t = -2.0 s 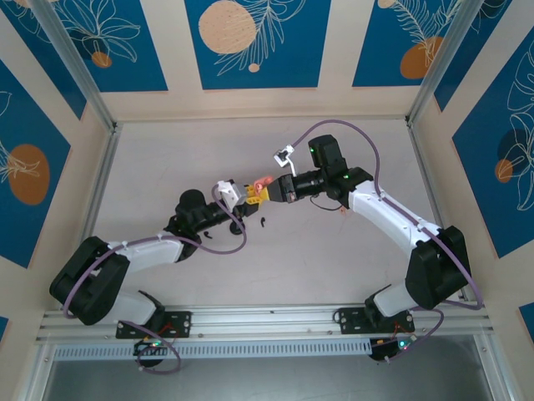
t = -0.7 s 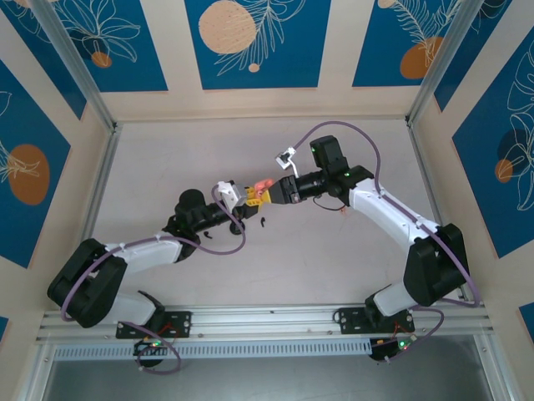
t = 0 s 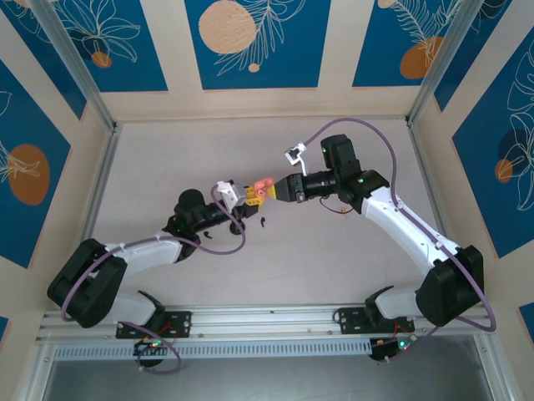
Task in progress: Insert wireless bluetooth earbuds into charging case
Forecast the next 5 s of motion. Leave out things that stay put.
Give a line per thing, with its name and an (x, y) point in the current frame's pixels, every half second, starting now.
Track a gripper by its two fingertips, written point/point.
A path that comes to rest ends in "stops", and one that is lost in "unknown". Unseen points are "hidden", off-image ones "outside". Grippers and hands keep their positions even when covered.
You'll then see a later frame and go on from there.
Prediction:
robot's right gripper: (271, 190)/(275, 190) (267, 191)/(270, 192) (266, 191)/(268, 192) (266, 188)/(268, 189) (265, 188)/(268, 188) (266, 185)/(270, 185) (263, 187)/(266, 188) (265, 189)/(268, 189) (313, 176)/(320, 177) (339, 202)/(353, 202) (343, 204)/(355, 203)

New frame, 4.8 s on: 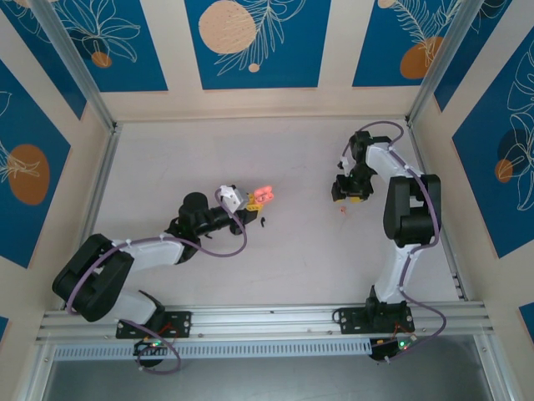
pink charging case: (264, 195) (264, 195) (262, 196) (263, 198) (264, 199) (272, 200) (279, 200) stops
pink earbud: (261, 199) (261, 199) (259, 200) (261, 202) (262, 203) (270, 204) (277, 205) stops
pink earbud: (343, 210) (343, 210) (343, 210) (341, 210) (339, 210) (314, 201) (294, 195) (290, 196) (287, 196) stops
robot's left gripper: (260, 200)/(263, 204) (260, 200)/(262, 203) (259, 202)/(262, 205) (259, 202)/(261, 205) (262, 204)/(264, 208) (274, 210)/(276, 213) (277, 205)/(279, 209) stops
robot's right gripper: (343, 202)/(357, 202) (342, 207)/(355, 206) (341, 211)/(352, 211) (344, 211)/(351, 211) (337, 207)/(343, 208) (315, 193)/(318, 196) (295, 186)/(299, 187) (292, 187)/(295, 189) (291, 190)/(294, 191) stops

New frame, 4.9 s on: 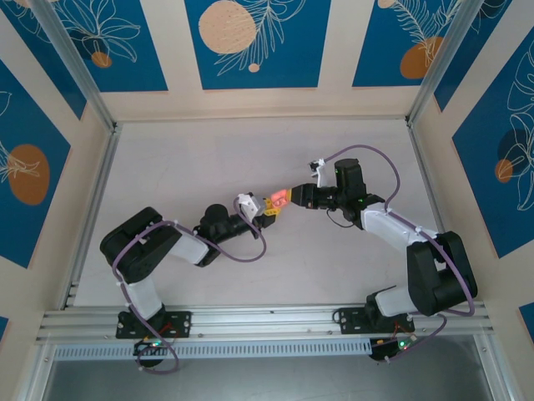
robot's right gripper: (290, 193)/(294, 194) (287, 195)/(295, 196) (295, 185)/(305, 186) (301, 181)/(306, 182) (296, 190)/(299, 191) (295, 192)/(297, 193) (293, 194)/(295, 194) (291, 195)/(293, 195) (289, 196)/(291, 197) (293, 187)/(298, 188) (290, 191)/(295, 192)

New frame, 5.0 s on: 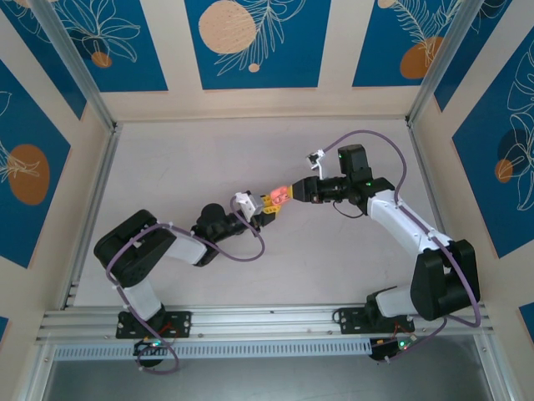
pink charging case: (279, 195) (279, 195) (279, 196) (279, 197) (280, 197) (280, 201) (281, 203) (281, 203) (281, 203) (283, 206) (283, 207)
robot's right gripper: (290, 191)/(295, 192) (289, 193)/(293, 193) (289, 194)/(292, 194) (288, 196)/(292, 195) (295, 182)/(306, 179) (296, 188)/(307, 171) (296, 197)/(297, 172) (292, 211)/(289, 188) (290, 214)/(285, 193) (292, 216)/(288, 198) (303, 217)/(302, 198)

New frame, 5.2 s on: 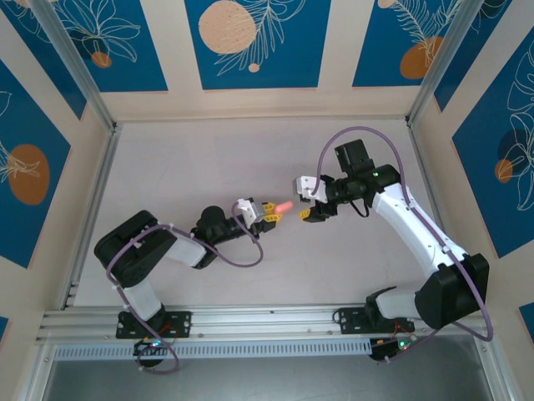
pink charging case: (284, 207) (285, 208) (286, 209) (287, 208) (287, 207) (289, 207) (291, 206) (296, 197) (305, 196) (315, 197) (318, 201)
robot's left gripper: (280, 209)/(282, 213) (282, 211)/(283, 215) (284, 211)/(285, 215) (284, 209)/(285, 214) (284, 208)/(285, 213) (284, 209)/(286, 214) (275, 199)/(284, 216) (257, 198)/(271, 212) (246, 200)/(261, 210) stops
robot's right gripper: (303, 213)/(302, 195) (294, 213)/(291, 196) (302, 209)/(303, 194) (298, 211)/(299, 196) (290, 213)/(289, 201) (291, 213)/(290, 206) (296, 211)/(297, 205) (301, 202)/(304, 199) (310, 200)/(313, 198) (322, 202)/(325, 201) (324, 207)/(327, 207)

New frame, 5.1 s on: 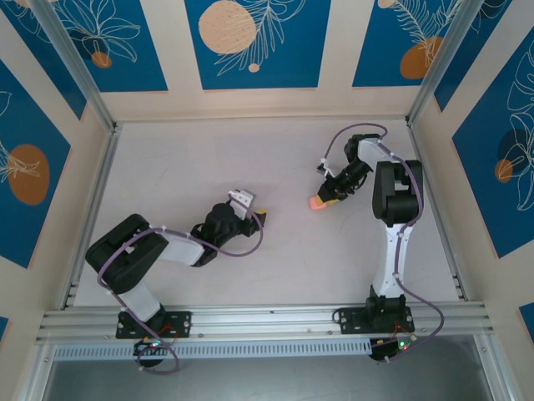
robot's left gripper: (249, 201)/(264, 209) (252, 198)/(267, 207) (254, 197)/(269, 206) (252, 198)/(268, 206) (240, 188)/(259, 194) (225, 203)/(246, 204) (222, 217)/(243, 217) (223, 225)/(243, 226) (228, 229)/(248, 229) (230, 230)/(248, 229) (233, 230)/(247, 229)
robot's right gripper: (324, 208)/(328, 207) (325, 209)/(328, 209) (325, 207)/(329, 207) (328, 205)/(335, 205) (329, 192)/(338, 191) (309, 184)/(322, 186) (294, 188)/(307, 190) (294, 193)/(307, 194) stops

